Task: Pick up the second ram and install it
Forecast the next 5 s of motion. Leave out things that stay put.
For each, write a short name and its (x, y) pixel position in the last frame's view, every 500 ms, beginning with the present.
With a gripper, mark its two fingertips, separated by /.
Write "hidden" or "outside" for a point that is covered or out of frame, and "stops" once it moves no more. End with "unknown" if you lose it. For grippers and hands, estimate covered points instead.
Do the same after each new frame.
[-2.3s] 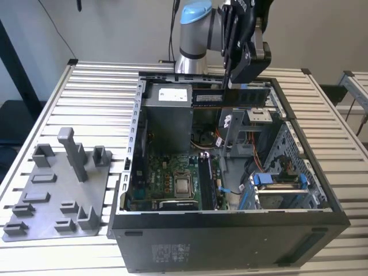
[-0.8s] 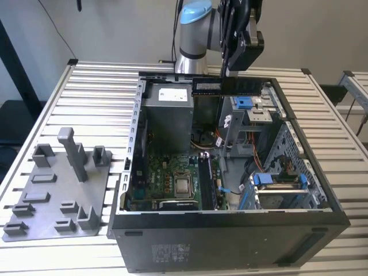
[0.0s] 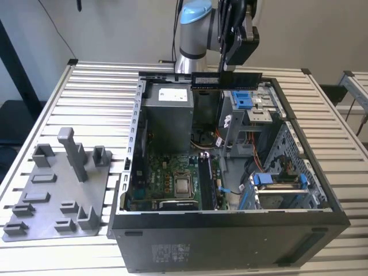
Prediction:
black RAM stick: (226, 81) (225, 79) (224, 76) (223, 73) (223, 72) (223, 72) (222, 73) (222, 75) (221, 78) (221, 81) (220, 83)
black two-finger gripper: (227, 81)/(226, 78) (226, 78)/(225, 76) (225, 75)/(224, 73) (224, 73)/(223, 71) (224, 71)/(223, 69) (224, 71)/(223, 69) (223, 73)/(222, 70) (223, 75)/(222, 72) (222, 77)/(221, 75) (222, 80)/(221, 78) (221, 82)/(220, 80)

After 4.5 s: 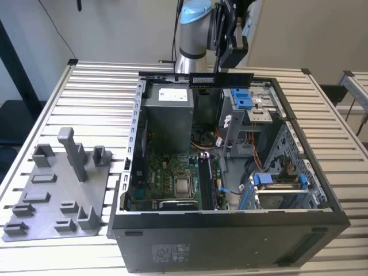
black RAM stick: (221, 81) (220, 83) (219, 85) (219, 88) (220, 91) (221, 93) (221, 95) (221, 98) (221, 100) (220, 103) (220, 105)
black two-finger gripper: (222, 80)/(221, 78) (221, 82)/(220, 80) (221, 85)/(219, 83) (220, 88)/(219, 85) (221, 91)/(220, 89) (222, 93)/(221, 91) (222, 96)/(221, 93) (222, 98)/(221, 95) (222, 101)/(221, 98) (222, 103)/(220, 100) (221, 105)/(220, 102)

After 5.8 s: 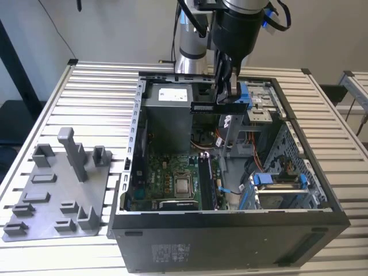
black RAM stick: (219, 108) (219, 109) (219, 109) (218, 111) (217, 113) (217, 116) (217, 118) (216, 120) (216, 122) (216, 124) (215, 126)
black two-finger gripper: (220, 109)/(219, 106) (220, 109)/(219, 106) (220, 110)/(219, 107) (219, 111)/(218, 108) (219, 114)/(217, 111) (218, 116)/(217, 113) (218, 119)/(217, 116) (217, 121)/(216, 118) (217, 123)/(216, 120) (217, 125)/(216, 122) (216, 126)/(215, 124)

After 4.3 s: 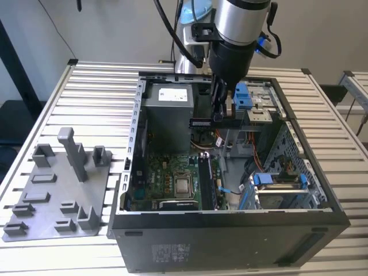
black RAM stick: (216, 124) (215, 125) (215, 127) (215, 127) (215, 127) (215, 128) (215, 129) (214, 131) (214, 133) stops
black two-finger gripper: (217, 124)/(216, 121) (217, 126)/(215, 123) (216, 127)/(215, 124) (216, 128)/(215, 125) (216, 128)/(215, 125) (216, 128)/(215, 126) (216, 130)/(215, 127) (216, 132)/(214, 129) (216, 133)/(214, 131) stops

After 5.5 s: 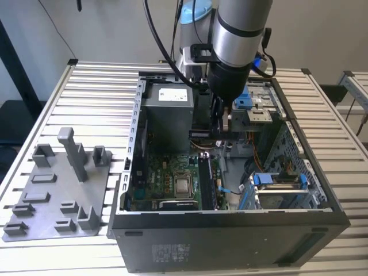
black two-finger gripper: (215, 136)/(215, 133) (215, 136)/(216, 133) (216, 136)/(216, 133) (216, 137)/(217, 134) (216, 137)/(218, 134) (216, 137)/(218, 135) (217, 138)/(219, 135) (217, 138)/(219, 136) stops

